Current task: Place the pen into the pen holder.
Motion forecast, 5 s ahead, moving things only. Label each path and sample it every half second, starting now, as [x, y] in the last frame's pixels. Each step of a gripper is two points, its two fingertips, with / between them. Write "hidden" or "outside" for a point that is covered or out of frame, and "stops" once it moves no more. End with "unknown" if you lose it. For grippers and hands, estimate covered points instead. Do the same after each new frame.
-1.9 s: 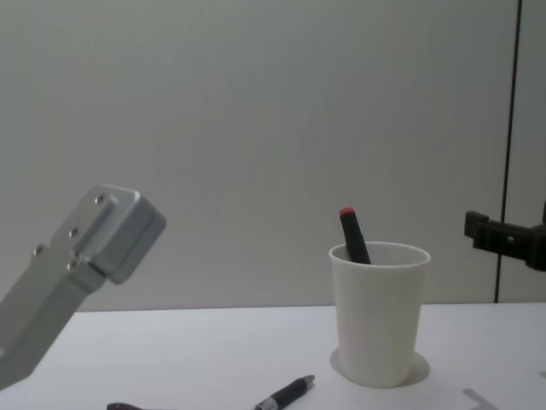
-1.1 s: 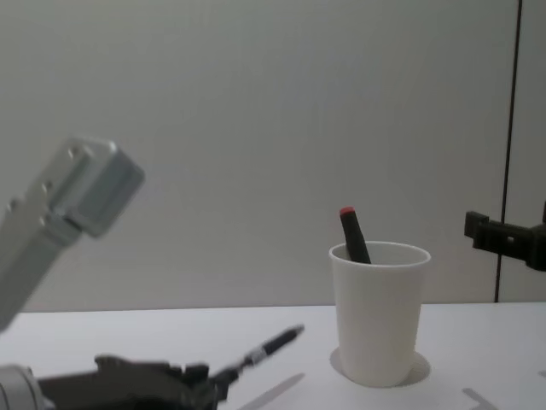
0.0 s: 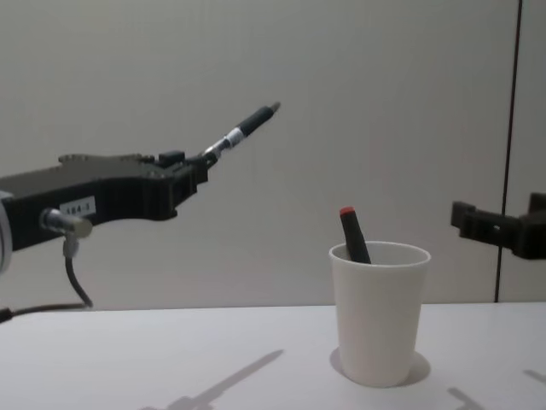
black ballpoint pen: [219, 148] [218, 125] [218, 119] stops
left gripper: [198, 167]/[176, 161] [196, 146]/[173, 141] [195, 141]/[172, 136] stops
right gripper: [462, 214]/[539, 205] [403, 164]/[473, 171] [330, 81]/[394, 119] [299, 83]/[363, 127] [274, 97]/[337, 143] [267, 92]/[324, 146] [268, 55]/[314, 127] [250, 50]/[288, 132] [227, 62]/[262, 145] [215, 59]/[250, 143] [203, 56]/[238, 141]

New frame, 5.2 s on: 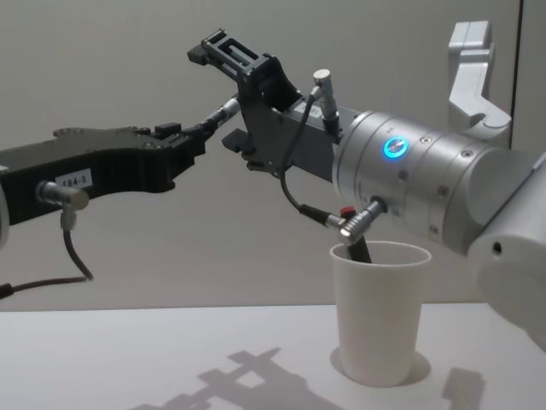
black ballpoint pen: [218, 117] [218, 117] [218, 117] [218, 117] [218, 117] [218, 118] [219, 120] [220, 120] [220, 120] [260, 81] [310, 43]
left gripper: [195, 139]/[171, 133] [195, 139]/[171, 133] [195, 139]/[171, 133] [195, 139]/[171, 133] [195, 139]/[171, 133] [196, 140]/[172, 134] [196, 141]/[172, 135] [200, 139]/[169, 132] [219, 143]/[151, 131] [225, 145]/[144, 131] [227, 145]/[141, 131]
right gripper: [199, 55]/[234, 140] [203, 65]/[239, 148] [202, 69]/[234, 144] [200, 73]/[227, 138] [200, 81]/[220, 130] [205, 92]/[216, 120] [207, 97]/[214, 117] [208, 99]/[215, 119] [208, 98]/[215, 118] [251, 54]/[259, 72] [306, 20]/[316, 31]

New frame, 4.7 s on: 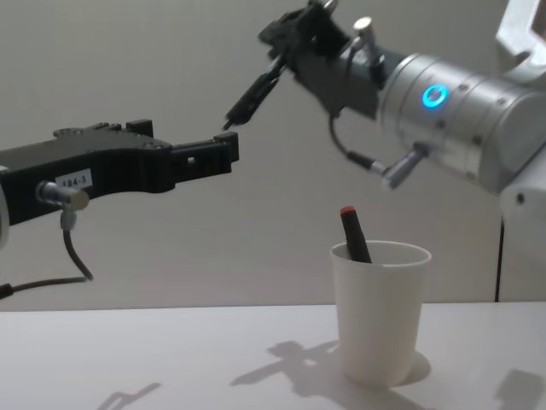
black ballpoint pen: [276, 66] [333, 28] [379, 8] [411, 16] [433, 44] [433, 109] [420, 135] [415, 101] [399, 117] [379, 149] [370, 161]
right gripper: [269, 36]/[277, 54] [330, 10]/[342, 15] [373, 0]/[389, 0] [398, 0]/[418, 0] [405, 19]/[425, 15] [400, 98]/[417, 87] [387, 126]/[405, 114] [384, 91]/[403, 80] [369, 106]/[388, 97] [350, 136]/[370, 130] [343, 146]/[362, 141]

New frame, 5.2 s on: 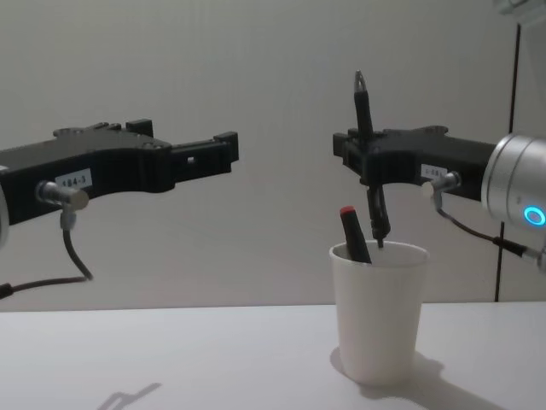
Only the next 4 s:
black ballpoint pen: [369, 160] [376, 243] [385, 272] [390, 290] stops
left gripper: [227, 145]/[141, 131] [227, 145]/[141, 131] [227, 145]/[141, 131] [227, 145]/[141, 131] [227, 145]/[141, 131] [235, 158]/[150, 141] [257, 191]/[175, 168] [267, 205]/[186, 179] [269, 206]/[188, 180]
right gripper: [343, 144]/[362, 140] [337, 146]/[366, 138] [327, 149]/[379, 134] [357, 158]/[423, 137] [447, 174]/[511, 151] [482, 189]/[544, 170] [478, 215]/[544, 201] [477, 225]/[544, 214] [476, 225]/[544, 214]

